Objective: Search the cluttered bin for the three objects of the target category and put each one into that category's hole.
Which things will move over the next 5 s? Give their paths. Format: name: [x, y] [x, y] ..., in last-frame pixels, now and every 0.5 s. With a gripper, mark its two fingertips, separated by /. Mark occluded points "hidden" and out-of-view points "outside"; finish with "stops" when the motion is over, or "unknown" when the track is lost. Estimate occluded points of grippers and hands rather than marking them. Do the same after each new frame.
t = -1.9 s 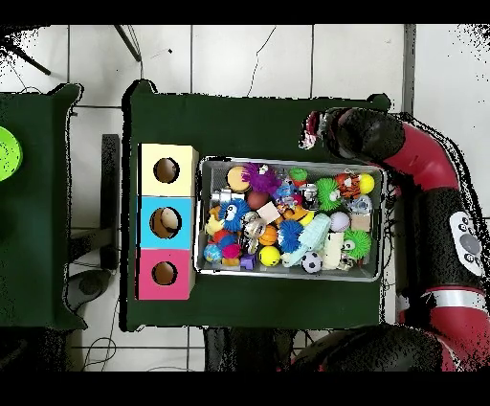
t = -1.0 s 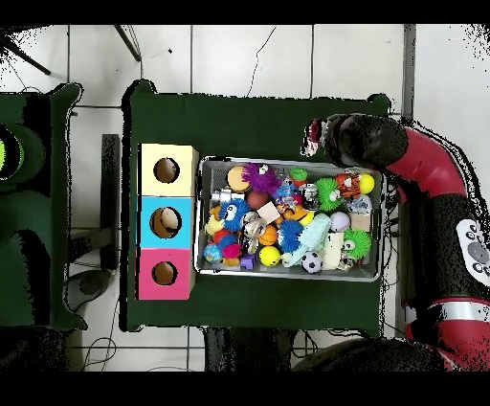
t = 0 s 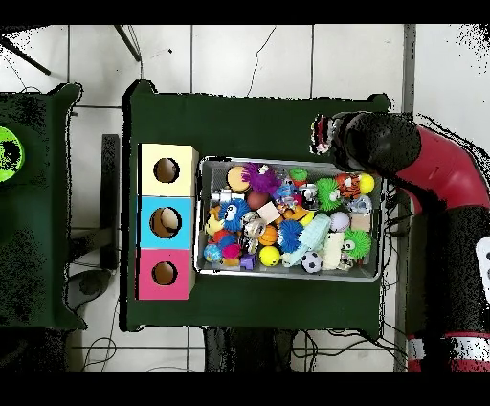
gripper: [336, 125]/[336, 125] [339, 129]/[339, 129] [333, 144]/[333, 144] [323, 157]/[323, 157] [322, 155]/[322, 155] [324, 152]/[324, 152] [326, 153]/[326, 153] [314, 150]/[314, 150] [289, 146]/[289, 146] [279, 147]/[279, 147] [269, 151]/[269, 151]

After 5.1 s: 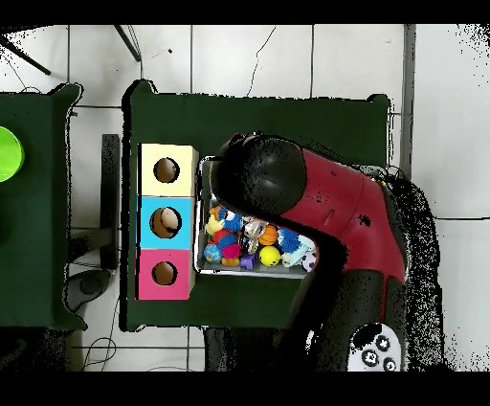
gripper: [267, 151]/[267, 151] [257, 156]/[257, 156] [250, 159]/[250, 159] [241, 163]/[241, 163] [221, 162]/[221, 162] [204, 158]/[204, 158] [201, 151]/[201, 151] [200, 146]/[200, 146] [201, 136]/[201, 136] [197, 126]/[197, 126] [195, 119]/[195, 119]

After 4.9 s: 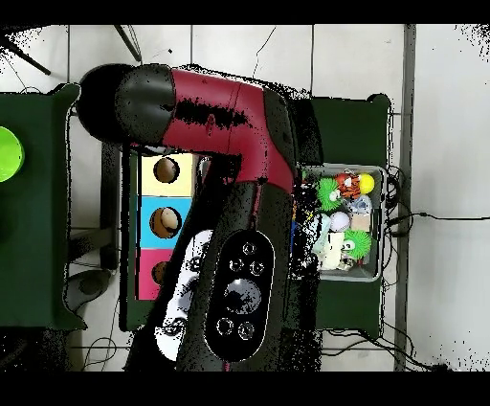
gripper: [196, 119]/[196, 119] [195, 117]/[195, 117] [196, 118]/[196, 118] [195, 122]/[195, 122] [184, 126]/[184, 126] [172, 129]/[172, 129] [200, 122]/[200, 122] [227, 118]/[227, 118] [207, 120]/[207, 120] [194, 122]/[194, 122] [196, 134]/[196, 134]

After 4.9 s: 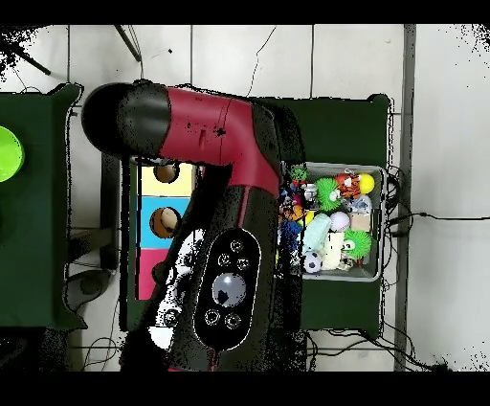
gripper: [196, 132]/[196, 132] [198, 139]/[198, 139] [193, 139]/[193, 139] [186, 140]/[186, 140] [179, 143]/[179, 143] [171, 146]/[171, 146] [171, 143]/[171, 143] [172, 139]/[172, 139] [173, 137]/[173, 137] [176, 146]/[176, 146] [178, 156]/[178, 156]

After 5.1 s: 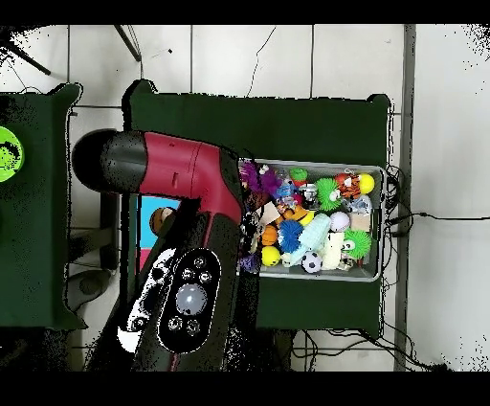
gripper: [178, 156]/[178, 156] [169, 156]/[169, 156] [156, 163]/[156, 163] [158, 165]/[158, 165] [164, 165]/[164, 165] [163, 163]/[163, 163] [164, 161]/[164, 161] [164, 160]/[164, 160] [166, 168]/[166, 168] [169, 183]/[169, 183] [171, 187]/[171, 187]

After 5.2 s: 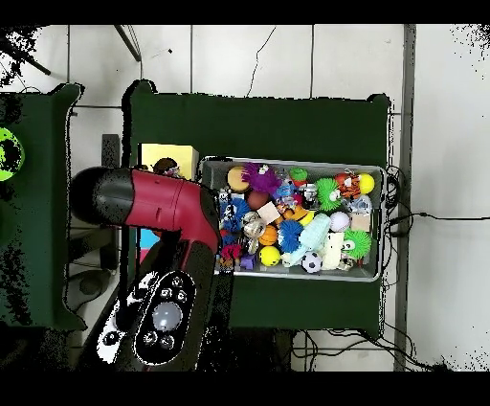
gripper: [167, 186]/[167, 186] [161, 188]/[161, 188] [164, 186]/[164, 186] [184, 173]/[184, 173] [193, 172]/[193, 172] [186, 170]/[186, 170] [179, 170]/[179, 170] [178, 169]/[178, 169] [179, 169]/[179, 169] [178, 164]/[178, 164] [178, 164]/[178, 164]

